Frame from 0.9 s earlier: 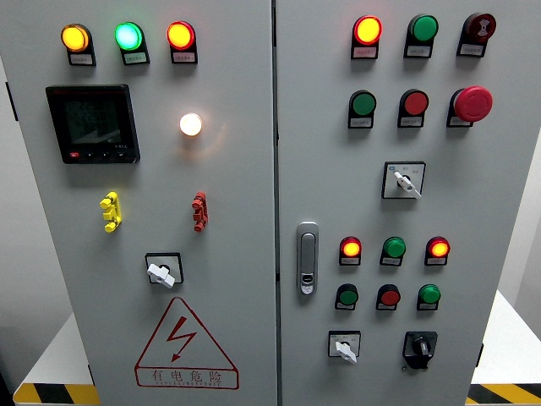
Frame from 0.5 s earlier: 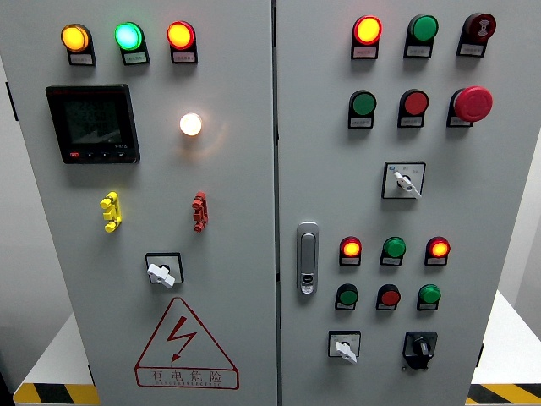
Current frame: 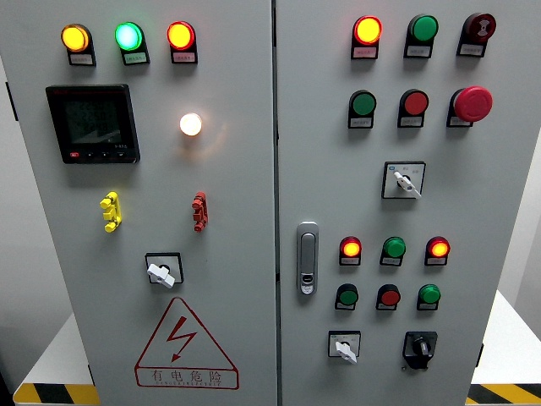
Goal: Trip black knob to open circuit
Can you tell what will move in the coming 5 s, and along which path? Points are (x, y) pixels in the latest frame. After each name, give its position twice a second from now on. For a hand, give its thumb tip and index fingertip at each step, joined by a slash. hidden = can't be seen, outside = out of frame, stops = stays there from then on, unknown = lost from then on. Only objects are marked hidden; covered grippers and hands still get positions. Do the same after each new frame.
grey five-fingered robot hand: outside outside outside outside outside outside (435, 404)/(440, 383) (431, 398)/(436, 373) (426, 389)/(432, 364) (422, 386)/(429, 360) (420, 387)/(429, 361)

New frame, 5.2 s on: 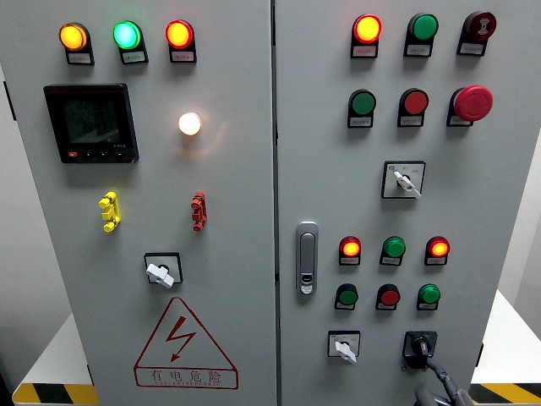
grey five-fingered robot hand: (419, 388)/(429, 362) (416, 389)/(426, 363) (415, 388)/(425, 363) (413, 388)/(424, 361) (411, 388)/(422, 362) (410, 390)/(420, 363) (406, 392)/(416, 364) (407, 392)/(417, 365) (417, 390)/(424, 365) (426, 389)/(431, 363) (436, 399)/(441, 378)

